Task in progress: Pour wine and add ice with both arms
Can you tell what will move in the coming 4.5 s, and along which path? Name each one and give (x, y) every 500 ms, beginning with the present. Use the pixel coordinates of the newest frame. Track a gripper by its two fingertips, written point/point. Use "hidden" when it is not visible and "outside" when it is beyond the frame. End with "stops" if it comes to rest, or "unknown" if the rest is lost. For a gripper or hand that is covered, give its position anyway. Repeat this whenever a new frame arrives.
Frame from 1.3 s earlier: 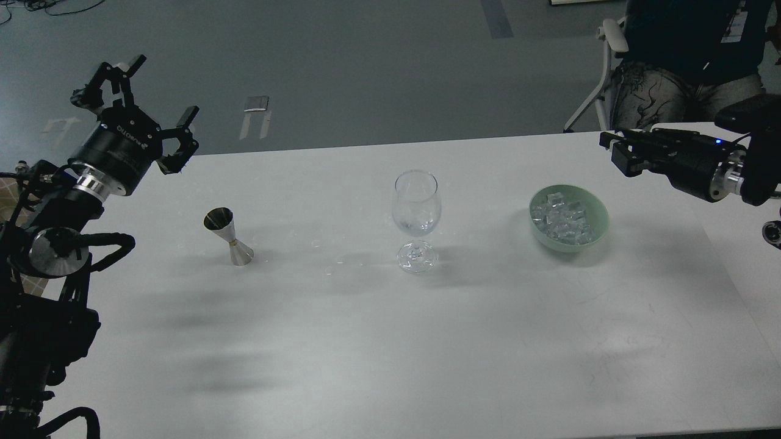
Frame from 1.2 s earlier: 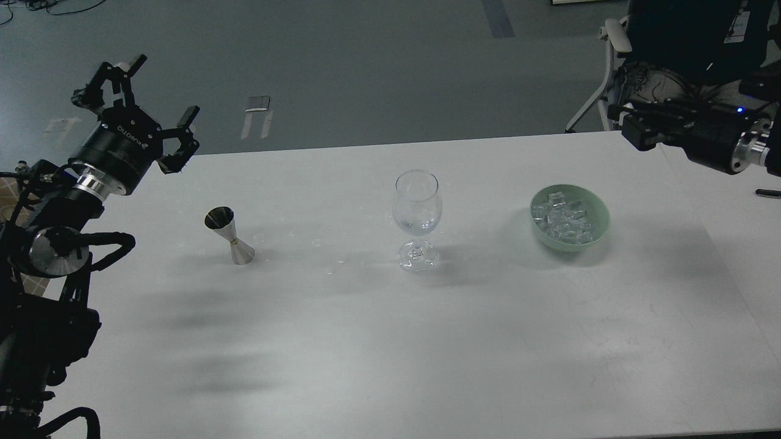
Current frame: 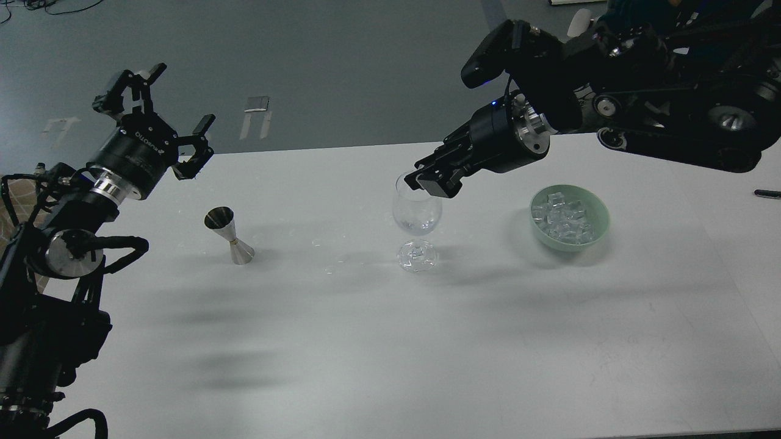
clear ice cube: (412, 184) (408, 183) (407, 182) (408, 182) (406, 182) (411, 185) (415, 207) (417, 222) stops
robot's left gripper: (162, 67)/(208, 113) (165, 65)/(211, 111) (163, 66)/(209, 112) (160, 63)/(206, 110) (159, 61)/(206, 108) (159, 61)/(206, 108) (159, 61)/(206, 108) (154, 46)/(202, 95) (136, 34)/(185, 83) (169, 50)/(210, 96)
robot's right gripper: (418, 180)/(418, 180) (412, 176)/(412, 176) (410, 187)/(422, 171) (406, 190)/(427, 162) (406, 185)/(420, 167) (418, 188)/(423, 180) (411, 193)/(430, 167) (381, 80)/(425, 63) outside outside/(484, 26)

